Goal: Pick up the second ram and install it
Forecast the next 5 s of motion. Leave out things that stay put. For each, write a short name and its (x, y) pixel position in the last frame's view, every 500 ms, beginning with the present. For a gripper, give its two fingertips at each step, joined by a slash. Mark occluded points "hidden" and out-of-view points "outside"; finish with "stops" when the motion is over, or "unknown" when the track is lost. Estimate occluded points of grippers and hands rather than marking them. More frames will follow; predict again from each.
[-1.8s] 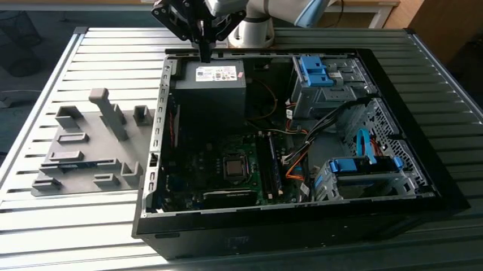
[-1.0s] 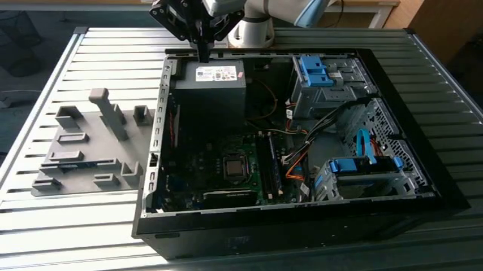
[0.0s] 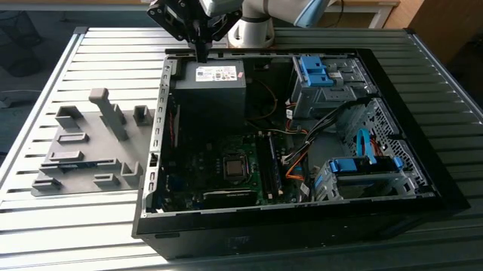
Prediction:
gripper: (201, 65)/(201, 65) (200, 65)/(200, 65) (199, 65)/(198, 65) (198, 65)/(197, 65) (195, 65)/(195, 65) (193, 66)/(193, 66) (191, 66)/(191, 66) (189, 66)/(189, 66) (187, 66)/(187, 66) stops

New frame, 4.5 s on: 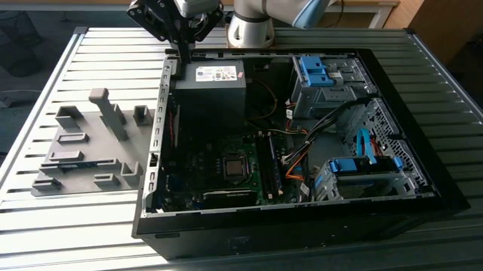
gripper: (185, 66)/(185, 66) (184, 66)/(183, 66) (182, 66)/(181, 66) (180, 66)/(180, 66) (178, 66)/(178, 66) (177, 66)/(177, 66) (177, 66)/(177, 66) (176, 67)/(175, 67) (173, 67)/(172, 67) (170, 67)/(169, 67) (168, 67)/(167, 67)

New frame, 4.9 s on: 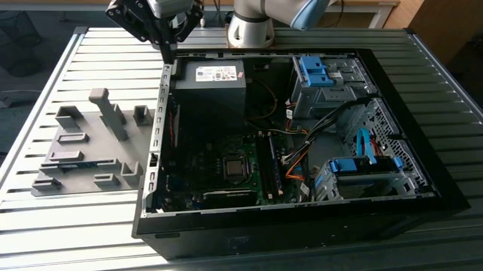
gripper: (168, 67)/(168, 67) (166, 67)/(166, 67) (164, 67)/(164, 67) (162, 67)/(162, 67) (159, 68)/(158, 68) (154, 68)/(153, 68) (149, 69)/(149, 69) (146, 70)/(146, 70) (143, 70)/(143, 70) (141, 71)/(140, 71) (138, 71)/(138, 71)

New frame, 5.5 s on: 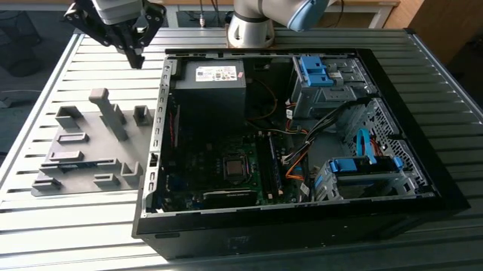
gripper: (136, 72)/(135, 72) (133, 72)/(133, 72) (130, 73)/(130, 73) (125, 73)/(124, 73) (119, 74)/(119, 74) (110, 77)/(110, 77) (99, 80)/(99, 80) (89, 86)/(89, 86) (75, 91)/(75, 91) (60, 94)/(60, 94) (47, 99)/(46, 99)

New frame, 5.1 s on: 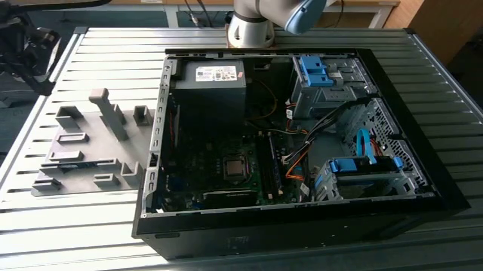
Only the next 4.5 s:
gripper: (45, 100)/(44, 100) (37, 107)/(36, 107) (30, 108)/(30, 108) stops

